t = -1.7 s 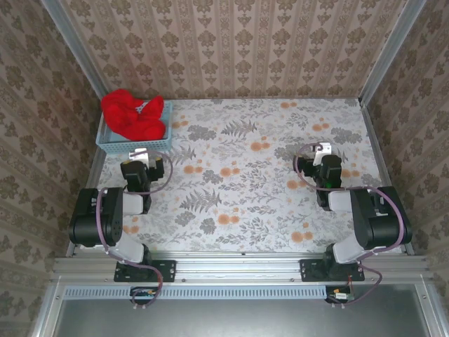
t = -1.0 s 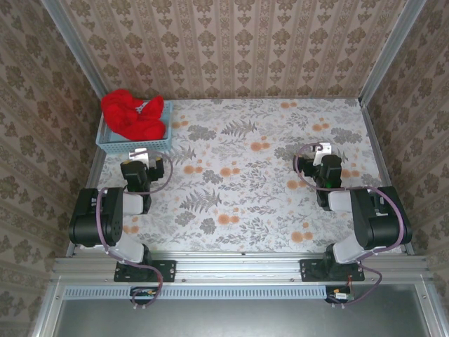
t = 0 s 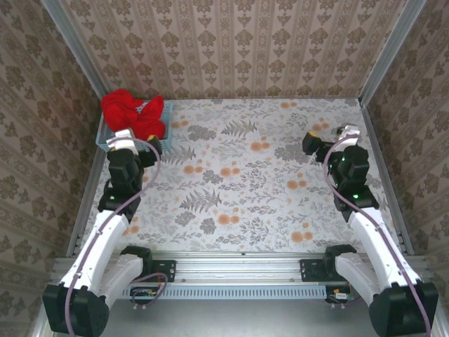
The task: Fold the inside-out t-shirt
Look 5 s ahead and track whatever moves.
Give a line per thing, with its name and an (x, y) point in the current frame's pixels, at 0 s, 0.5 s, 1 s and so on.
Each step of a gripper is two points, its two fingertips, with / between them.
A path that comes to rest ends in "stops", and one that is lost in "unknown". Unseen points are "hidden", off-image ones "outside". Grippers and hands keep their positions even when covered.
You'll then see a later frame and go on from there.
red t-shirt: (133, 117) (133, 117) (133, 117) (132, 117) (128, 114) (127, 104) (155, 122) (200, 158) (246, 194) (237, 195) (237, 192)
robot's left gripper: (123, 145)/(150, 138) (124, 136)/(146, 123) (132, 130)/(151, 118) (139, 133)/(153, 125) (140, 125)/(140, 125) (129, 108)/(130, 107) (139, 56)/(139, 55) (234, 82)/(235, 82) (197, 156)/(207, 155) (179, 170)/(195, 165) (188, 167)/(188, 167)
robot's right gripper: (310, 132)/(337, 136) (310, 143)/(332, 152) (303, 150)/(325, 159) (300, 153)/(322, 162) (300, 154)/(322, 162) (302, 155)/(324, 164) (304, 159)/(326, 168) (303, 161)/(325, 170) (288, 168)/(310, 175) (256, 180)/(276, 178) (259, 182)/(260, 181)

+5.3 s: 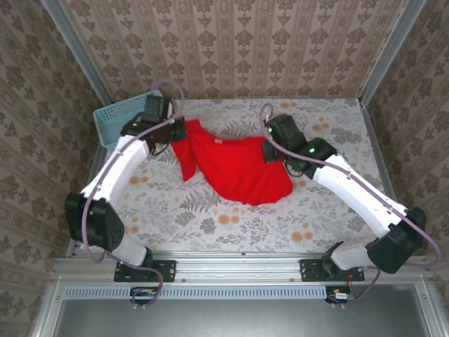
red t-shirt: (235, 164) (227, 166) (231, 178) (231, 178) (231, 177) (232, 176) (232, 173) (233, 169) (238, 170) (238, 181) (234, 197)
robot's left gripper: (183, 132)/(183, 132) (186, 169)/(191, 169) (178, 186)/(191, 182) (176, 189)/(189, 184) (180, 190)/(184, 189) (180, 184)/(180, 184) (152, 142)/(153, 142) (137, 125)/(137, 125) (164, 130)/(164, 130) (164, 145)/(164, 145) (172, 168)/(172, 168)
robot's right gripper: (271, 144)/(271, 144) (281, 176)/(283, 175) (280, 192)/(293, 191) (276, 194)/(289, 194) (279, 199)/(285, 199) (286, 193)/(287, 193) (307, 160)/(308, 160) (332, 139)/(332, 138) (306, 142)/(306, 142) (306, 160)/(306, 160) (276, 175)/(283, 175)

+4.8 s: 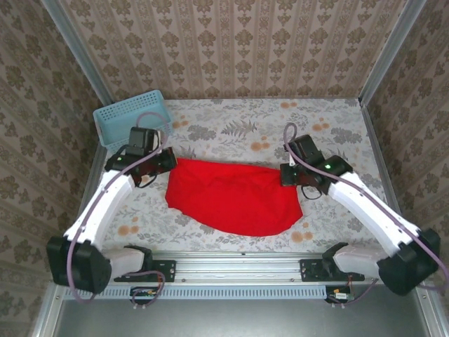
red t-shirt: (234, 195) (234, 199) (234, 201) (234, 201) (232, 189) (237, 164) (244, 168) (244, 174) stops
robot's left gripper: (173, 161)/(173, 161) (171, 170)/(172, 170) (171, 173)/(171, 173) (171, 172)/(171, 172) (168, 168)/(168, 168) (131, 125)/(131, 125) (114, 121)/(114, 121) (171, 124)/(171, 124) (190, 127)/(190, 127) (185, 112)/(194, 108) (187, 127)/(203, 123)
robot's right gripper: (285, 174)/(286, 174) (285, 173)/(296, 176) (286, 178)/(296, 183) (280, 182)/(290, 187) (290, 172)/(290, 173) (339, 126)/(340, 126) (385, 118)/(386, 118) (318, 115)/(319, 115) (300, 117)/(301, 117) (293, 99)/(303, 101) (286, 132)/(302, 134)

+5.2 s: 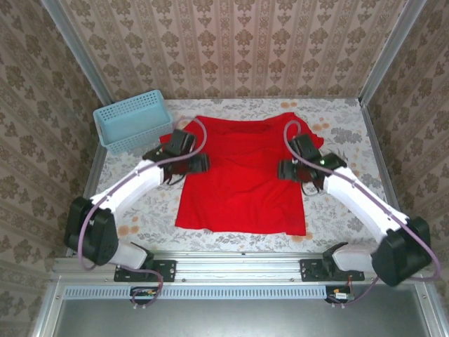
robot's left gripper: (188, 165)/(205, 163) (184, 210)/(200, 208) (184, 209)/(200, 207) (183, 210)/(200, 207) (183, 210)/(200, 208) (185, 209)/(202, 208) (217, 205)/(237, 216) (227, 202)/(246, 215) (205, 198)/(227, 206) (196, 199)/(218, 205) (197, 201)/(218, 206)
robot's right gripper: (282, 171)/(299, 171) (284, 226)/(299, 226) (284, 232)/(300, 233) (284, 229)/(295, 229) (288, 228)/(290, 228) (289, 227)/(289, 227) (284, 215)/(285, 215) (285, 222)/(291, 223) (271, 232)/(281, 231) (255, 232)/(264, 232) (259, 231)/(260, 231)

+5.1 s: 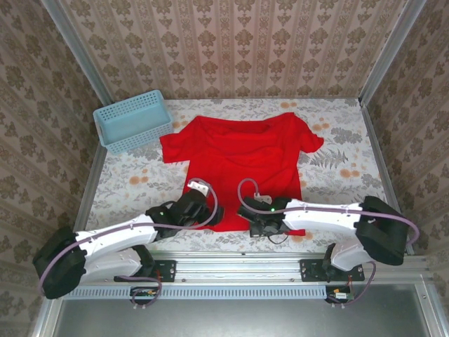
red t-shirt: (243, 171) (243, 171) (243, 170) (243, 169) (243, 168) (244, 166) (244, 164) (246, 161) (251, 159) (251, 161) (244, 169)
robot's left gripper: (198, 202)/(219, 209) (223, 201)/(243, 216) (234, 200)/(253, 216) (240, 195)/(245, 198) (244, 172)/(244, 173) (242, 170)/(243, 171) (238, 166)/(239, 166) (239, 154)/(240, 155) (251, 139)/(252, 140) (260, 132)/(261, 133) (250, 122)/(251, 123)
robot's right gripper: (260, 228)/(261, 228) (262, 217)/(263, 217) (260, 214)/(261, 214) (262, 207)/(263, 207) (255, 214)/(266, 210) (240, 216)/(251, 210) (238, 200)/(252, 194) (243, 177)/(261, 172) (239, 159)/(260, 158) (240, 148)/(261, 150) (247, 150)/(255, 150)

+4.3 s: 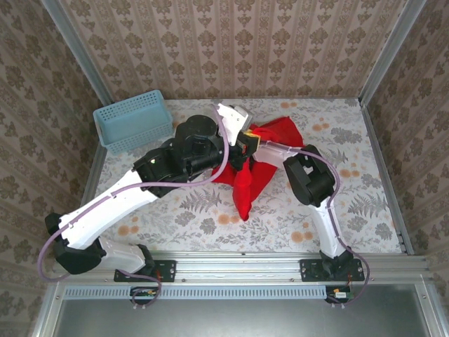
red t-shirt: (254, 157) (247, 165) (239, 173) (236, 178) (243, 178) (247, 185) (248, 198) (247, 197) (246, 196) (245, 195) (244, 193)
robot's left gripper: (258, 137)/(259, 137) (257, 129)/(258, 130) (230, 109)/(231, 109) (184, 118)/(185, 117) (188, 145)/(188, 145) (187, 159)/(194, 159) (223, 159)/(237, 162) (231, 177)/(245, 184) (239, 166)/(246, 169) (224, 160)/(229, 160) (230, 180)/(248, 187)
robot's right gripper: (240, 151)/(262, 152) (242, 146)/(260, 147) (246, 164)/(246, 164) (250, 174)/(251, 174) (252, 174)/(253, 174) (257, 180)/(257, 180) (253, 189)/(254, 189) (253, 188)/(254, 188) (253, 188)/(253, 188) (259, 184)/(260, 184) (271, 195)/(271, 194)

